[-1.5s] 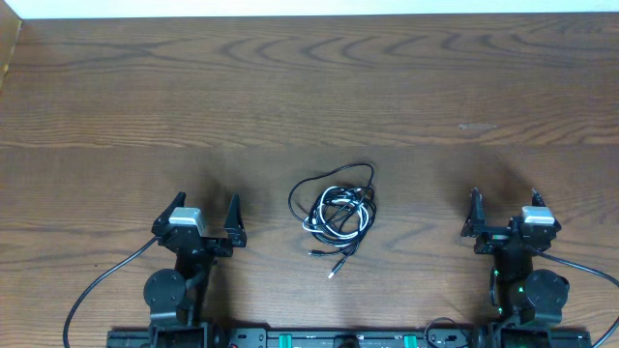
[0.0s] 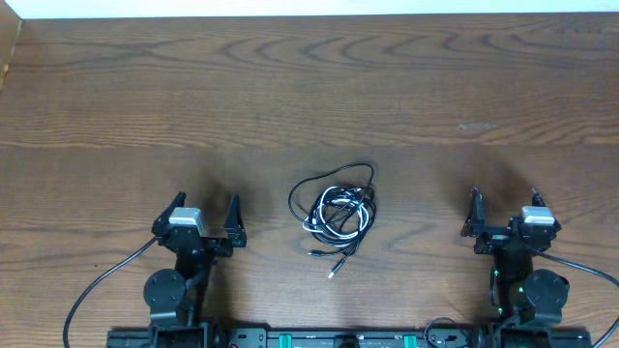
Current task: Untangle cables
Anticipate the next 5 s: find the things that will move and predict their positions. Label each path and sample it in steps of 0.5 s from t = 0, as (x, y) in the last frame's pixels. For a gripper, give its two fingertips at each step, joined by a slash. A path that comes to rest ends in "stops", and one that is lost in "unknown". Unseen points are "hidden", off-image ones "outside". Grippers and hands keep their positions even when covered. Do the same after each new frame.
robot's left gripper: (185, 194)/(236, 197) (185, 194)/(236, 197) (193, 188)/(243, 196) (180, 169)/(237, 189) (189, 129)/(253, 183) (237, 169)/(284, 251) (187, 137)/(242, 171) (192, 178)/(239, 166) (214, 185)/(259, 180) (234, 188)/(275, 204) (296, 179)/(327, 196)
robot's right gripper: (474, 193)/(530, 195) (474, 193)/(531, 195) (476, 187)/(533, 187) (476, 195)/(544, 175) (448, 248)/(514, 200) (479, 335)/(565, 271) (474, 173)/(530, 134) (459, 138)/(512, 121) (458, 138)/(510, 121) (439, 163)/(481, 130) (436, 169)/(471, 138)

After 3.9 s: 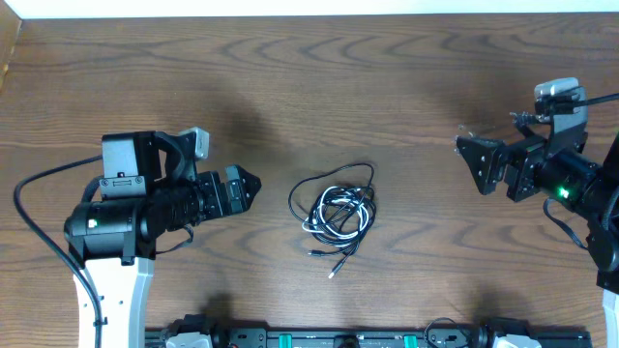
robot's left gripper: (214, 191)/(259, 184) (225, 181)/(268, 195) (292, 177)/(323, 196) (303, 184)/(331, 205) (292, 177)/(322, 202) (296, 192)/(318, 206) (309, 192)/(310, 192) (331, 156)/(332, 157) (332, 138)/(333, 139) (332, 115)/(333, 117) (327, 106)/(328, 108)
robot's right gripper: (457, 140)/(510, 121) (443, 157)/(487, 127) (436, 169)/(471, 138) (435, 171)/(471, 137) (434, 174)/(471, 139) (433, 176)/(472, 139) (434, 174)/(473, 136) (436, 165)/(476, 132) (429, 158)/(463, 136) (385, 176)/(408, 156) (365, 193)/(382, 179)

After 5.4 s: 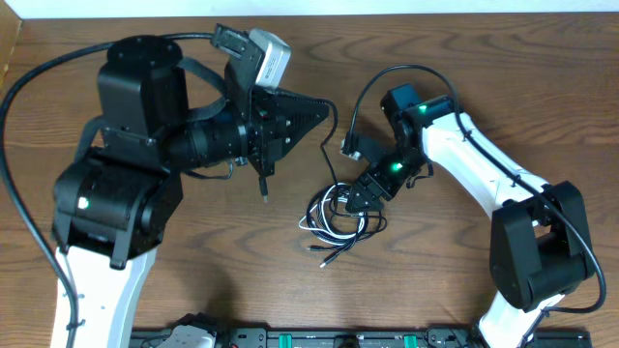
black USB cable: (334, 196) (329, 194) (322, 183) (313, 165) (321, 151) (314, 169) (316, 168) (317, 165) (319, 169) (324, 177) (324, 177)
thin black cable: (347, 218) (342, 215) (339, 195) (336, 164) (344, 135) (350, 119) (353, 105) (352, 102) (358, 107) (366, 114) (365, 114)
white cable: (335, 214) (328, 211) (325, 197) (324, 175) (344, 151) (351, 138) (357, 123) (356, 120) (361, 129) (370, 142) (370, 145)
robot's left gripper: (325, 107)/(327, 109) (316, 118)/(317, 120) (312, 119)/(314, 121) (308, 123)/(310, 124) (310, 115)/(324, 126) (312, 118)/(327, 128) (317, 119)/(331, 128) (318, 114)/(332, 128) (306, 97)/(320, 113) (322, 93)/(336, 111) (341, 102)/(351, 121)
robot's right gripper: (348, 209)/(362, 191) (357, 205)/(358, 203) (351, 191)/(351, 191) (334, 125)/(334, 125) (337, 87)/(337, 87) (344, 46)/(344, 46) (346, 21)/(346, 21) (344, 14)/(344, 14) (358, 14)/(358, 14) (359, 17)/(359, 17) (353, 15)/(353, 15)

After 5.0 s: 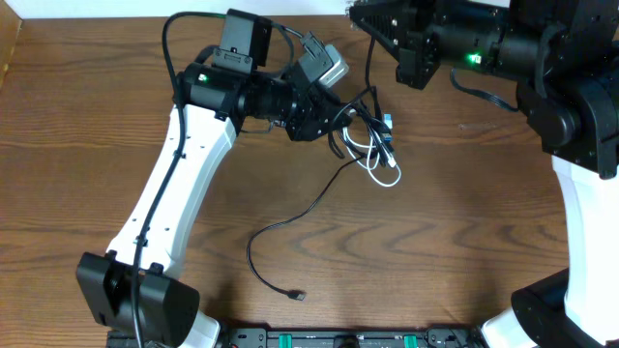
black USB cable: (324, 177) (314, 177) (322, 175) (317, 176) (299, 175) (298, 176) (295, 191) (288, 195) (290, 198) (290, 196) (303, 182)
thin black cable: (365, 114) (355, 116) (368, 118) (375, 123) (364, 150) (377, 162) (375, 187) (359, 190) (354, 199) stops
white cable: (370, 145) (362, 150) (368, 135) (361, 134) (338, 134) (335, 135) (336, 158) (325, 162) (322, 170) (322, 168) (325, 164)
robot's left gripper: (341, 102)/(351, 121) (346, 107)/(350, 115) (345, 114)/(346, 116) (340, 118)/(341, 119) (325, 121)/(326, 123) (325, 124)/(326, 126) (325, 146)/(327, 148) (317, 150)/(318, 152) (319, 139)/(321, 141) (321, 130)/(322, 133) (321, 126)/(322, 129)
robot's right gripper: (353, 15)/(353, 15) (340, 25)/(340, 25) (361, 37)/(361, 37) (406, 50)/(427, 38) (386, 78)/(441, 44) (369, 89)/(415, 57) (347, 113)/(366, 78) (346, 126)/(355, 96) (323, 149)/(328, 117) (324, 153)/(330, 124) (325, 140)/(325, 140)

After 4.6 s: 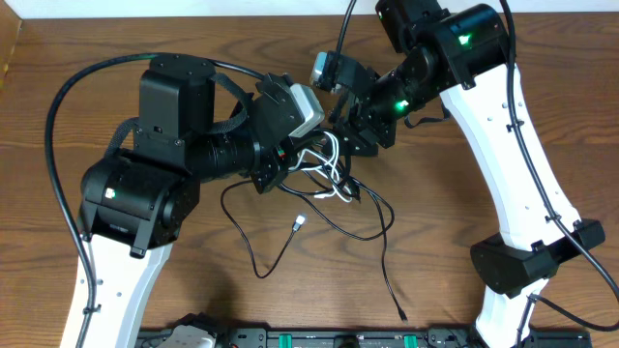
black USB cable: (290, 195) (306, 179) (322, 163) (330, 151) (298, 156) (274, 148) (277, 127) (278, 129) (280, 132) (282, 132) (288, 132)
thin black cable: (355, 202) (352, 202) (349, 201) (345, 200) (333, 184) (319, 148) (319, 116) (316, 118) (313, 120) (314, 121) (320, 121)
white cable: (322, 167) (325, 163) (328, 159) (326, 158) (301, 149) (293, 113) (305, 82) (303, 83) (302, 85) (302, 88) (306, 90)
robot's left gripper: (321, 129)/(322, 132) (321, 127)/(322, 129) (297, 134)/(299, 136) (276, 136)/(277, 139) (270, 137)/(271, 140) (273, 82)/(276, 83) (281, 50)/(284, 50) (293, 55)/(295, 55) (287, 54)/(289, 54) (295, 56)/(297, 55) (303, 59)/(305, 58)
robot's right gripper: (325, 152)/(330, 126) (327, 135)/(327, 135) (381, 94)/(381, 94) (427, 75)/(427, 75) (423, 83)/(449, 56) (372, 110)/(384, 79) (340, 131)/(344, 101) (337, 135)/(338, 101) (337, 144)/(331, 105) (336, 138)/(328, 98) (331, 112)/(329, 101)

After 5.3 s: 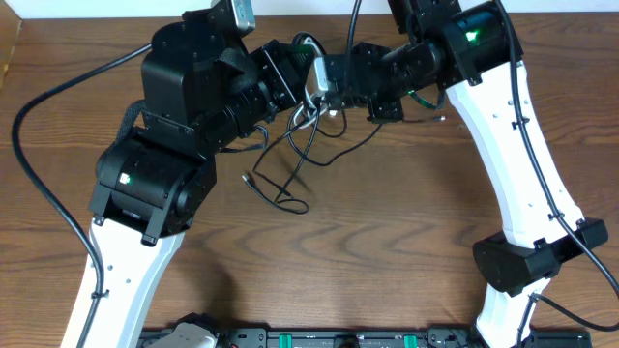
black USB cable: (294, 132) (293, 124) (279, 109) (232, 129) (285, 124) (307, 124) (314, 125) (328, 107) (343, 86) (295, 91) (232, 103)
thin black cable: (325, 121) (329, 109) (319, 100) (232, 124) (309, 119) (334, 118) (340, 120) (365, 105) (394, 86) (333, 93) (249, 106)
white cable: (309, 87) (300, 80) (262, 65) (227, 78) (310, 77) (329, 79) (330, 83) (332, 71) (335, 54) hidden hidden
robot's left gripper: (308, 51)/(310, 50) (269, 48)/(271, 48) (209, 42)/(211, 41) (226, 48)/(228, 47) (308, 53)/(310, 53) (328, 50)/(330, 50) (335, 46)/(337, 46) (311, 48)/(313, 47) (276, 43)/(279, 43) (291, 45)/(293, 44) (214, 44)/(216, 43)
robot's right gripper: (330, 107)/(330, 107) (343, 102)/(343, 102) (418, 68)/(418, 68) (429, 87)/(444, 36) (370, 121)/(371, 68) (348, 138)/(345, 90) (339, 107)/(339, 107) (354, 90)/(354, 90) (401, 53)/(401, 53) (433, 35)/(433, 35) (488, 23)/(488, 23)

